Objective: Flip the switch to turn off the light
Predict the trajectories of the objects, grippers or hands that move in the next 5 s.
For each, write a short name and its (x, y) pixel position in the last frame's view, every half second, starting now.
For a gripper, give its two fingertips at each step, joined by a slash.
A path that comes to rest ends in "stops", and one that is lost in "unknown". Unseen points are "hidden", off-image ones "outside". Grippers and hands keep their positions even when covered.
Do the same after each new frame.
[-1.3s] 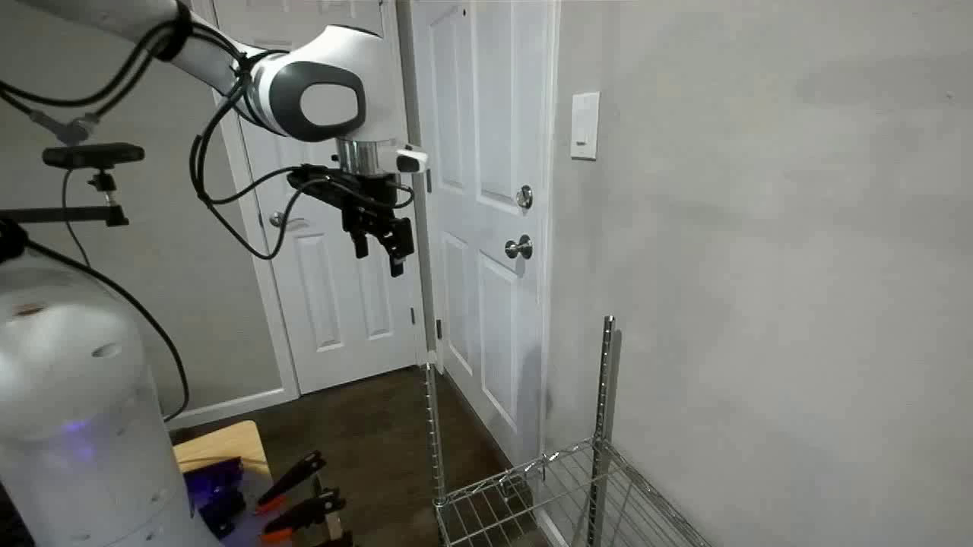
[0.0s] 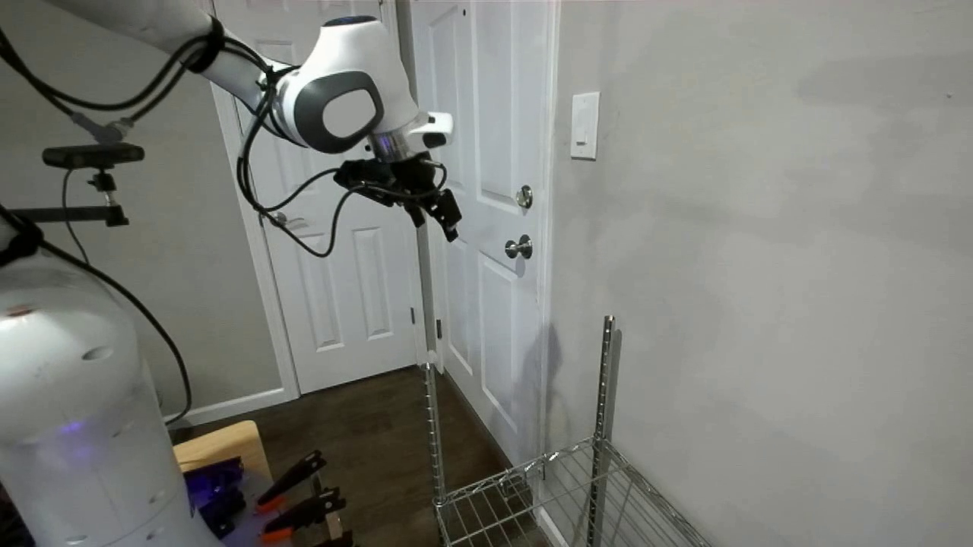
gripper: (452, 239)/(422, 226) (479, 207)/(464, 203) (502, 181)/(501, 181) (518, 153)/(517, 153) (529, 135)/(529, 135) (542, 138)/(541, 138) (560, 134)/(560, 134) (562, 139)/(561, 139) (570, 152)/(569, 152) (569, 154)/(568, 154) (515, 172)/(515, 172)

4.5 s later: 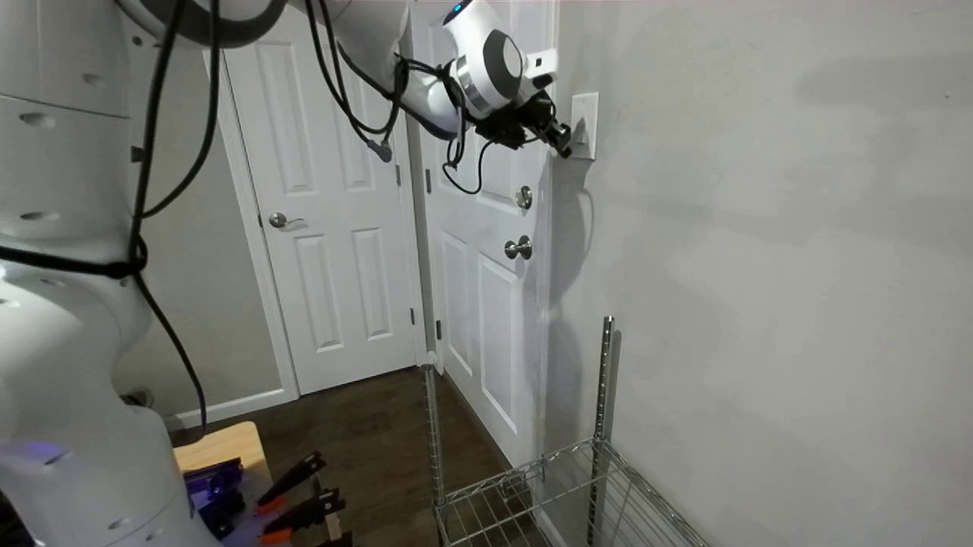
gripper: (568, 154)/(567, 154) (513, 173)/(512, 173) (525, 171)/(524, 171) (542, 144)/(542, 144) (546, 126)/(545, 126) (545, 151)/(545, 151) (560, 141)/(560, 141) (574, 143)/(574, 143) (576, 140)/(576, 139) (581, 139)/(581, 139) (549, 166)/(549, 166)

